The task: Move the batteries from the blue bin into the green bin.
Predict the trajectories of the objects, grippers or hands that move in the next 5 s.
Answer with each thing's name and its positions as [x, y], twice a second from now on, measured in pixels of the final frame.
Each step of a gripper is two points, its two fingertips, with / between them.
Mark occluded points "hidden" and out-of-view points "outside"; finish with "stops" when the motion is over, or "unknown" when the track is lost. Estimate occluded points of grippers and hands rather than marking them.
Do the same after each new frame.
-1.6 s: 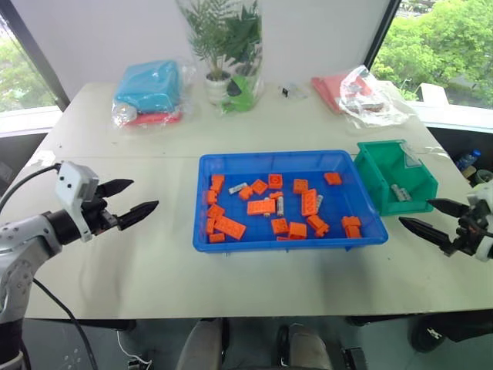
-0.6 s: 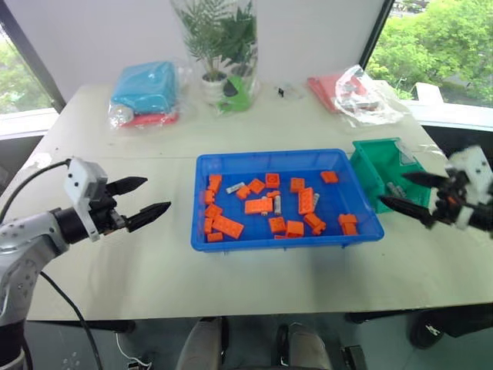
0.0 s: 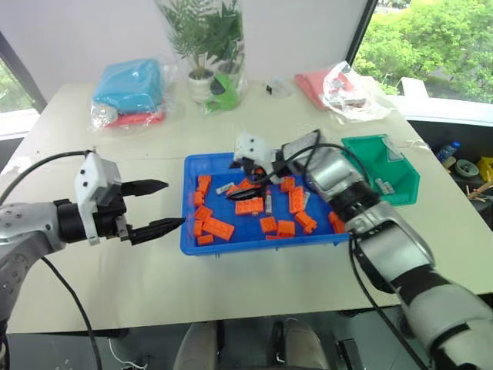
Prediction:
grey battery: [224, 188] [221, 188] [217, 188] [215, 188] [213, 187] hidden hidden [369, 183] [373, 180] hidden hidden
long orange brick: [249, 207] [245, 205] [241, 203] [239, 202] stops
left gripper: [169, 185]/[186, 220] [167, 182]/[186, 216] [166, 179]/[186, 213] [167, 176]/[187, 210] [167, 175]/[187, 208] [165, 173]/[186, 207] [177, 171]/[197, 202] [190, 168]/[209, 198] [194, 169]/[212, 199] [191, 173]/[210, 204] [187, 169]/[207, 201]
right gripper: [230, 166]/[226, 197] [224, 172]/[223, 196] [219, 178]/[219, 194] [216, 181]/[217, 194] [213, 183]/[215, 197] [211, 187]/[214, 197] [282, 171]/[282, 179] [352, 156]/[350, 161] [343, 161]/[334, 170] [265, 192]/[247, 210] [256, 198]/[245, 210]

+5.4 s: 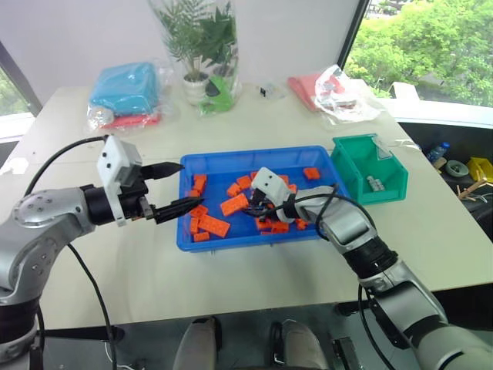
grey battery: hidden [255, 187] [373, 154] [369, 173] [370, 172] [370, 172] hidden hidden [371, 171] stops
grey battery: hidden [268, 202] [269, 201] [270, 201] [270, 201] [283, 198] [324, 193] [364, 187] hidden [370, 183] [370, 183]
left gripper: [184, 166]/[205, 199] [186, 163]/[206, 196] [205, 171]/[223, 206] [208, 171]/[225, 206] [206, 172]/[224, 207] [207, 171]/[225, 206] [209, 169]/[227, 203] [211, 166]/[229, 201] [208, 166]/[226, 200] [206, 163]/[225, 197] [206, 163]/[224, 197]
right gripper: [250, 202]/[243, 210] [258, 186]/[254, 190] [377, 158]/[374, 161] [338, 157]/[316, 174] [275, 187]/[258, 204] [285, 186]/[267, 204] [322, 172]/[302, 185] [359, 158]/[337, 167] [330, 177]/[310, 189] [310, 186]/[292, 201] [309, 186]/[291, 200]

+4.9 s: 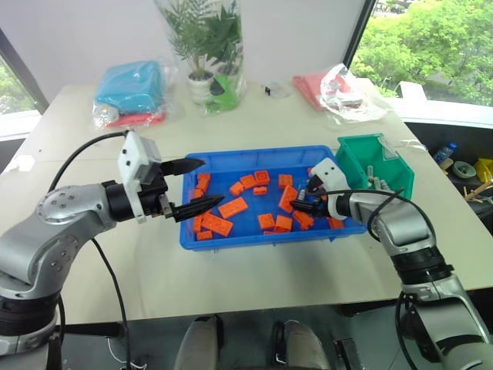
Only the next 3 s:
grey battery: [301, 197] [300, 199] [299, 196] [297, 194] [371, 159] [386, 163] [383, 180]
long orange brick: [288, 199] [288, 199] [286, 198] [281, 196] stops
left gripper: [206, 163]/[224, 197] [205, 163]/[224, 197] [204, 161]/[223, 195] [203, 161]/[222, 195] [204, 164]/[222, 198] [195, 163]/[213, 198] [180, 161]/[197, 197]
right gripper: [306, 189]/[289, 203] [323, 173]/[300, 189] [312, 183]/[295, 200] [303, 192]/[295, 199] [376, 161]/[372, 164] [387, 163]/[380, 174] [384, 175]/[377, 197]

